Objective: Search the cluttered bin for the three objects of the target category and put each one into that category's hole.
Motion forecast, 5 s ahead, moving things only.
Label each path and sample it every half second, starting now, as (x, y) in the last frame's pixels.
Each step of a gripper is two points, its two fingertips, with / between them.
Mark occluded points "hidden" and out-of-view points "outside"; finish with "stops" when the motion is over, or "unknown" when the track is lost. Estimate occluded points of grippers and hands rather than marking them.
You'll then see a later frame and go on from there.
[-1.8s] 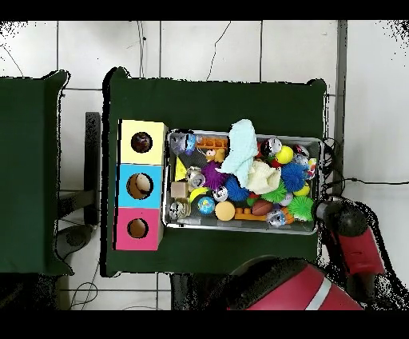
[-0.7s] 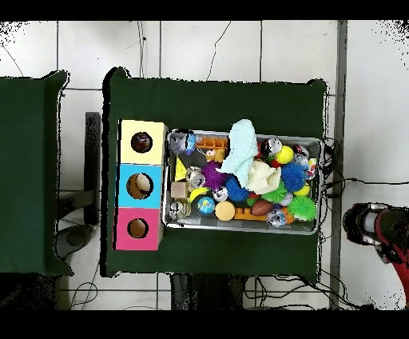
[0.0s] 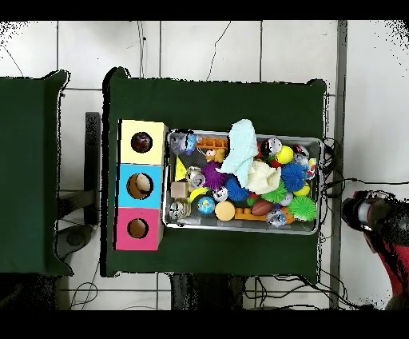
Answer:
gripper: (364, 207)/(364, 207) (359, 200)/(359, 200) (357, 197)/(357, 197) (353, 192)/(353, 192) (344, 184)/(344, 184) (331, 182)/(331, 182) (324, 181)/(324, 181) (322, 178)/(322, 178) (314, 171)/(314, 171) (305, 172)/(305, 172) (304, 167)/(299, 178)

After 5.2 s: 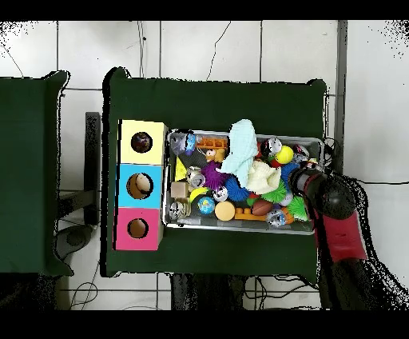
gripper: (301, 166)/(296, 177) (303, 166)/(299, 177) (322, 170)/(318, 181) (338, 169)/(333, 181) (339, 167)/(334, 179) (328, 166)/(325, 178) (317, 162)/(314, 174) (319, 160)/(316, 173) (333, 167)/(331, 179) (327, 166)/(327, 178) (321, 161)/(321, 174)

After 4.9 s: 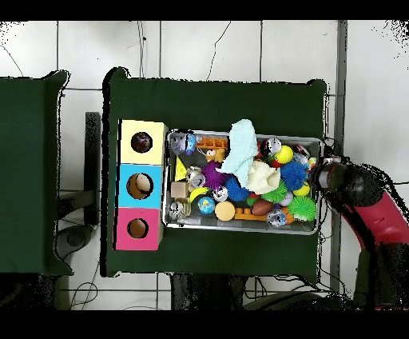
yellow ball: (284, 154) (284, 154) (284, 154) (284, 154) (284, 154) (284, 154) (282, 154) (281, 154) hidden hidden (273, 150)
shiny silver ball: (272, 146) (272, 146) (272, 146) (272, 146) (272, 146) (272, 146) (272, 145) (266, 143) (259, 141) stops
gripper: (322, 162)/(322, 174) (318, 158)/(319, 171) (312, 149)/(313, 162) (303, 145)/(305, 157) (300, 146)/(303, 158) (300, 157)/(303, 168) (298, 156)/(301, 167) (289, 149)/(293, 160) (276, 146)/(279, 157) (279, 147)/(281, 158) (301, 145)/(301, 158)

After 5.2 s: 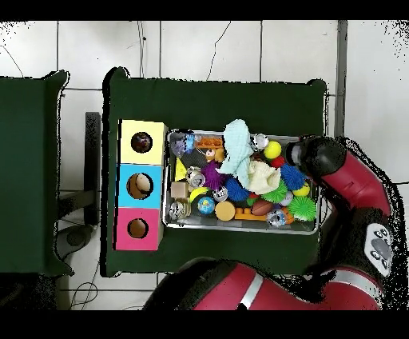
blue spiky ball: (293, 177) (293, 175) (293, 175) (293, 175) (293, 175) (293, 175) (293, 175) (293, 175) (293, 175) (290, 173) (286, 171)
gripper: (307, 145)/(307, 158) (324, 144)/(323, 158) (322, 145)/(321, 158) (320, 155)/(319, 168) (321, 168)/(320, 180) (315, 169)/(313, 181) (305, 167)/(303, 178) (305, 166)/(303, 178) (305, 166)/(303, 177) (300, 163)/(299, 174) (294, 155)/(293, 167)

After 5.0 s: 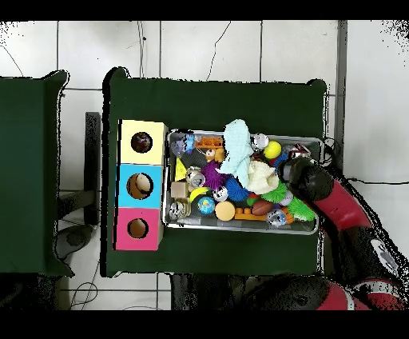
gripper: (294, 155)/(293, 166) (296, 155)/(296, 166) (296, 155)/(296, 166) (298, 156)/(297, 168) (311, 164)/(310, 176) (330, 171)/(328, 183) (331, 175)/(328, 187) (326, 174)/(323, 185) (326, 172)/(323, 184) (326, 171)/(323, 183) (328, 167)/(325, 179)

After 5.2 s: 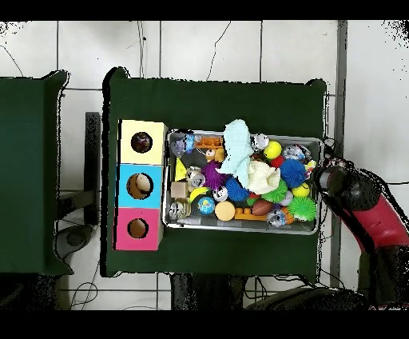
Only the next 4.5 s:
gripper: (326, 165)/(324, 177) (319, 160)/(317, 172) (313, 158)/(311, 170) (313, 160)/(311, 172) (310, 160)/(308, 171) (309, 159)/(307, 170) (307, 162)/(307, 162) (307, 161)/(307, 161) (307, 161)/(307, 161) (310, 159)/(310, 159)

